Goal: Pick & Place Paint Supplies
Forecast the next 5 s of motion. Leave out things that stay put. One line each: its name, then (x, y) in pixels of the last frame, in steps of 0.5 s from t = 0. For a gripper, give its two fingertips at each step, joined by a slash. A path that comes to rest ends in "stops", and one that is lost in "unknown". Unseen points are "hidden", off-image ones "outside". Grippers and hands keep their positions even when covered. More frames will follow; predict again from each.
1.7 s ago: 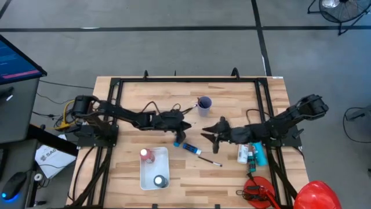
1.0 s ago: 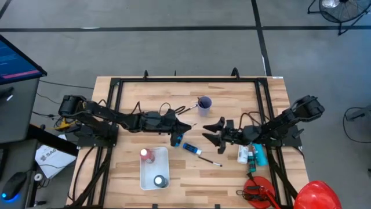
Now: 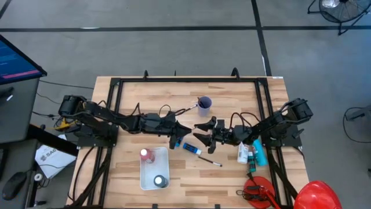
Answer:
thin paintbrush: (188, 131) (188, 131) (189, 131) (189, 131) (196, 114) (205, 103) stops
robot's left gripper: (191, 131)/(191, 131) (191, 131)/(191, 131) (191, 131)/(191, 131) (190, 131)/(191, 134) (186, 126)/(187, 136) (185, 123)/(187, 134) (185, 119)/(187, 130) (183, 111)/(187, 120) (186, 104)/(191, 112) stops
robot's right gripper: (193, 133)/(194, 126) (192, 132)/(193, 127) (192, 128)/(193, 128) (192, 129)/(192, 129) (199, 112)/(199, 112) (210, 99)/(210, 99) (208, 97)/(208, 97) (206, 98)/(209, 95) (201, 107)/(206, 101) (204, 116)/(208, 109) (205, 117)/(208, 110)

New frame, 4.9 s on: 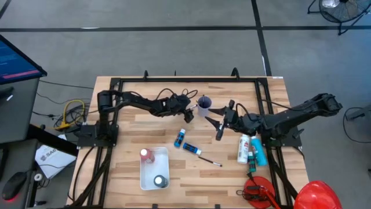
paintbrush with silver ferrule: (188, 110) (187, 110) (188, 112) (189, 121) (187, 133) (184, 137) stops
small light blue paint bottle: (180, 138) (180, 138) (180, 138) (180, 138) (178, 143) (176, 147) stops
robot's left gripper: (187, 103)/(192, 110) (187, 103)/(193, 109) (186, 112)/(186, 113) (188, 125)/(188, 125) (185, 137)/(185, 137) (183, 140)/(183, 140) (185, 141)/(186, 141) (187, 141)/(187, 141) stops
robot's right gripper: (205, 117)/(208, 110) (205, 116)/(208, 110) (205, 113)/(208, 108) (206, 119)/(208, 113) (203, 132)/(205, 126) (203, 135)/(204, 130) (198, 140)/(199, 135) (195, 140)/(196, 135) (194, 142)/(195, 137) stops

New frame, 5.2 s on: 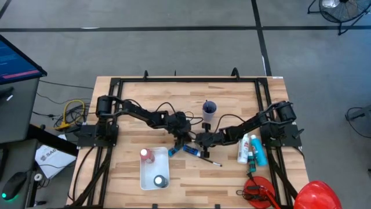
robot's left gripper: (190, 142)/(190, 142) (191, 138)/(191, 142) (190, 136)/(190, 141) (190, 139)/(190, 139) (190, 139)/(190, 140) (185, 138)/(185, 138) (188, 133)/(188, 134) (188, 134)/(188, 135) (188, 136)/(188, 136) (187, 139)/(187, 139) (187, 139)/(187, 139)
robot's right gripper: (194, 140)/(194, 139) (197, 138)/(197, 137) (196, 139)/(196, 139) (199, 137)/(199, 137) (197, 138)/(198, 134) (194, 133)/(196, 128) (203, 134)/(204, 128) (199, 134)/(199, 128) (191, 134)/(192, 127) (189, 134)/(190, 125) (186, 138)/(187, 128)

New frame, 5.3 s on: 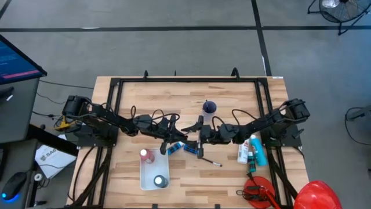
paintbrush with silver ferrule: (184, 136) (184, 136) (183, 137) (188, 128) (204, 115) (210, 109) (211, 108) (209, 108) (207, 109) stops
robot's left gripper: (187, 139)/(187, 140) (187, 140)/(186, 140) (187, 139)/(186, 140) (187, 127)/(187, 135) (187, 126)/(187, 138) (187, 125)/(187, 137) (187, 124)/(187, 136) (186, 125)/(187, 136) (186, 125)/(187, 136) (187, 133)/(186, 144) (189, 132)/(188, 143)
robot's right gripper: (180, 140)/(181, 131) (181, 140)/(182, 133) (182, 137)/(182, 136) (186, 129)/(186, 128) (200, 116)/(200, 115) (214, 107)/(215, 107) (211, 106)/(212, 106) (210, 107)/(214, 103) (208, 109)/(212, 104) (202, 128)/(205, 121) (207, 137)/(210, 131)

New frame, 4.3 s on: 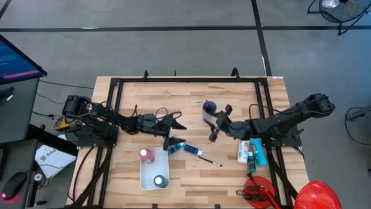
white paint bottle: (243, 149) (243, 149) (243, 149) (243, 149) (243, 149) (243, 149) (241, 150) (233, 150) (222, 150) (203, 150) (192, 155)
robot's left gripper: (187, 130)/(186, 141) (188, 133)/(187, 144) (188, 129)/(187, 141) (187, 138)/(184, 149) (185, 146)/(182, 158) (184, 149)/(181, 162) (184, 151)/(180, 163) (184, 151)/(180, 163) (184, 148)/(182, 160) (186, 142)/(184, 154) (185, 144)/(183, 156)
robot's right gripper: (203, 119)/(206, 113) (204, 138)/(206, 131) (210, 150)/(211, 145) (227, 155)/(230, 153) (245, 149)/(249, 148) (240, 150)/(251, 145) (237, 154)/(247, 149) (233, 159)/(240, 154) (218, 152)/(221, 148) (198, 155)/(199, 148) (185, 162)/(187, 155)

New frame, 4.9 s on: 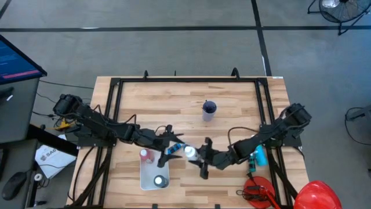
white paint bottle: (192, 155) (189, 155) (185, 155) (181, 155) (170, 150) (163, 148) (162, 152) (161, 153) stops
robot's left gripper: (185, 144)/(183, 157) (185, 149)/(181, 161) (185, 149)/(182, 160) (184, 151)/(181, 160) (172, 146)/(170, 155) (165, 144)/(165, 153) (167, 149)/(168, 158) (164, 147)/(165, 155) (164, 146)/(166, 154) (164, 148)/(165, 156) (164, 150)/(165, 158)
robot's right gripper: (188, 161)/(190, 154) (179, 161)/(181, 154) (178, 159)/(180, 151) (178, 160)/(180, 151) (180, 163)/(181, 151) (183, 163)/(184, 151) stops

